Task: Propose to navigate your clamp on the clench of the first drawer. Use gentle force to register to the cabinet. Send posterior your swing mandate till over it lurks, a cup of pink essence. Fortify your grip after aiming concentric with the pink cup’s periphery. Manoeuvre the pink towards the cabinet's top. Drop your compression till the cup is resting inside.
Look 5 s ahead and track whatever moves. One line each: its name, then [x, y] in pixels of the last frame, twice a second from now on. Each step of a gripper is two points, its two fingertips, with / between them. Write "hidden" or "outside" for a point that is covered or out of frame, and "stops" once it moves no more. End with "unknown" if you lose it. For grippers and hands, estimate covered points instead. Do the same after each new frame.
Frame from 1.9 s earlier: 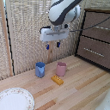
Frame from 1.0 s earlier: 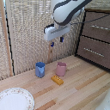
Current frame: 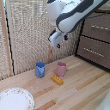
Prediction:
gripper: [66, 40]/[60, 47] [67, 38]/[62, 46] [67, 34]/[62, 43] [70, 28]/[66, 38] [77, 25]/[73, 35] [84, 24]/[80, 35] [89, 24]/[84, 34] [91, 22]/[87, 32] [96, 24]/[92, 34] [103, 24]/[100, 34] [102, 26]/[99, 35]

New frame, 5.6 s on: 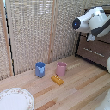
brown fabric drawer with metal handle: [98, 27] [95, 29] [94, 30] stops
gripper: [101, 27]/[100, 29] [93, 31]/[93, 32] [91, 31]/[91, 33] [90, 26]/[88, 35] [87, 24]/[85, 35] [90, 28]/[86, 38] [93, 30]/[88, 41] [93, 33]/[86, 43] [91, 37]/[83, 45] [89, 42]/[80, 49] [85, 48]/[75, 54]

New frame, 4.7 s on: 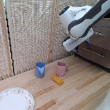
pink cup: [61, 69] [61, 69] [61, 69] [61, 69] [61, 69] [61, 69] [61, 69] [61, 69] [61, 61] [61, 51] [61, 41]
gripper: [88, 45]/[79, 51] [82, 50]/[72, 55] [75, 57]/[66, 61] [72, 60]/[64, 63] [69, 59]/[61, 62] [72, 63]/[62, 64] [72, 67]/[62, 69] [69, 68]/[65, 69] [66, 63]/[66, 63] [67, 52]/[66, 52] [67, 39]/[67, 39]

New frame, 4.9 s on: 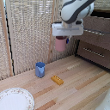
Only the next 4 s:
pink cup: [61, 43] [64, 31] [70, 21] [77, 9] [85, 1] [97, 0] [99, 5] [102, 9] [103, 13]
gripper: [67, 42]/[66, 42] [70, 30]/[69, 30] [76, 20]/[75, 20] [81, 9]/[80, 9] outside outside outside [108, 7]/[108, 7] outside/[108, 12]

